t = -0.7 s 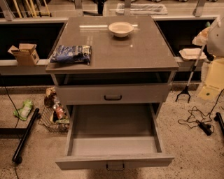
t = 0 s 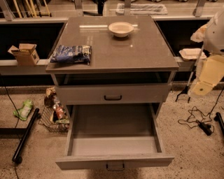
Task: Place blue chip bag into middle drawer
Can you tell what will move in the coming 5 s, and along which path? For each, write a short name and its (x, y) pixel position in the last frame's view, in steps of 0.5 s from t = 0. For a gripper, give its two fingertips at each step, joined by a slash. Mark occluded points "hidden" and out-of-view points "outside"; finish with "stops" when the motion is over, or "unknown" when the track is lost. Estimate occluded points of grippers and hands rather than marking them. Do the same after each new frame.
robot gripper: (192, 96)/(189, 91) (167, 79)/(165, 74) (143, 62)/(141, 57) (138, 61)/(136, 57) (118, 63)/(117, 58) (96, 65)/(95, 61) (83, 65)/(82, 61) (75, 65)/(74, 60) (73, 64)/(73, 58) (73, 64)/(72, 56) (75, 60)/(75, 56)

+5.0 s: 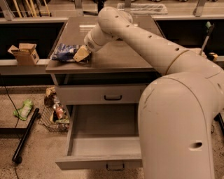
blue chip bag: (71, 53) (77, 51) (94, 57) (109, 64) (110, 65) (125, 85) (134, 102) (135, 112) (130, 119) (126, 128) (124, 133)
robot gripper: (75, 60)/(75, 56) (83, 54)/(82, 51) (101, 59)/(100, 57) (116, 67)/(116, 64) (118, 68)/(118, 65) (131, 88)/(130, 85) (139, 105)/(139, 102) (140, 115)/(140, 112) (134, 122)/(134, 120) (130, 130)/(129, 128) (127, 134)/(127, 132)

